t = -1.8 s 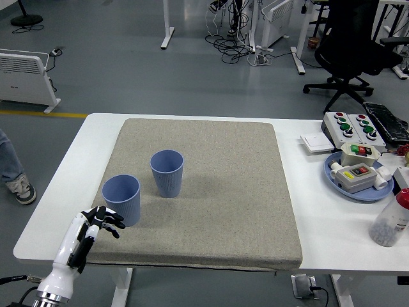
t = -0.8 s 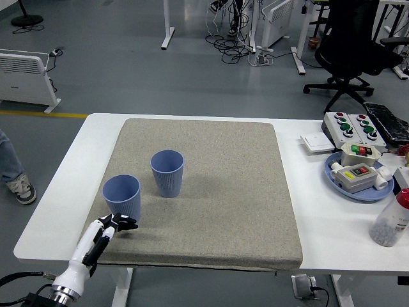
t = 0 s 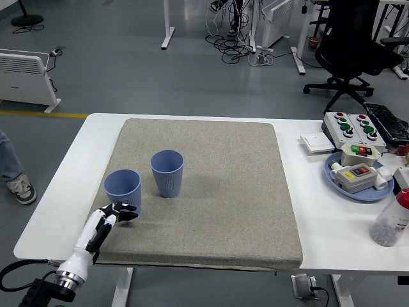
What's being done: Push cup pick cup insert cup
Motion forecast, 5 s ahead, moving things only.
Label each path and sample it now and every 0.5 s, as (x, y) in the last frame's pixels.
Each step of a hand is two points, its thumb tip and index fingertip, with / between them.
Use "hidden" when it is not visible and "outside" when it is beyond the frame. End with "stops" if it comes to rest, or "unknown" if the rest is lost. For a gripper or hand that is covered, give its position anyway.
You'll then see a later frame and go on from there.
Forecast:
blue ribbed cup: (124, 193) (125, 186) (126, 178) (128, 170) (129, 164) (128, 162) (127, 159) stops
white and black robot hand: (119, 203)/(136, 209) (121, 196)/(138, 201) (123, 184)/(139, 189) (125, 173)/(141, 179) (128, 166)/(143, 173) (124, 163)/(139, 169) (123, 158)/(138, 165) (121, 155)/(136, 162) (111, 140)/(127, 145) (155, 156)/(162, 133) (186, 177)/(188, 134)

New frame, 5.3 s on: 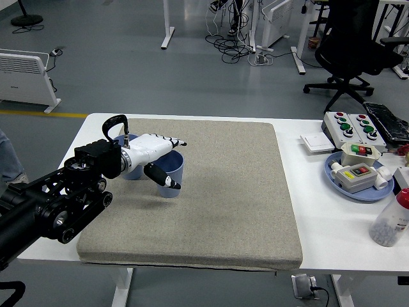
blue ribbed cup: (167, 173) (167, 173) (165, 173) (166, 139) (135, 114) (129, 123) (124, 128) (125, 138) (126, 150) stops
white and black robot hand: (180, 187)/(186, 144) (177, 183)/(183, 152) (174, 181)/(179, 153) (176, 148)/(181, 118) (146, 122)/(148, 90) (140, 130)/(141, 101) (134, 134)/(135, 106) (135, 137)/(135, 103) (137, 131)/(132, 86) (122, 103)/(119, 77) (76, 103)/(90, 106)

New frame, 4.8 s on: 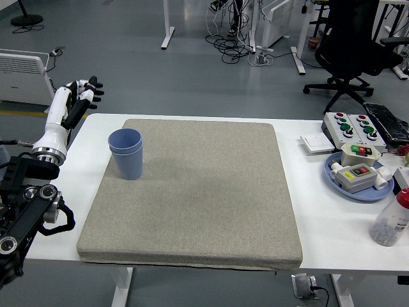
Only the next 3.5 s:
white and black robot hand: (93, 78)/(102, 85) (49, 141)/(73, 138) (73, 174)/(90, 169) (80, 175)/(97, 170) (80, 173)/(96, 169) (76, 171)/(92, 167) stops

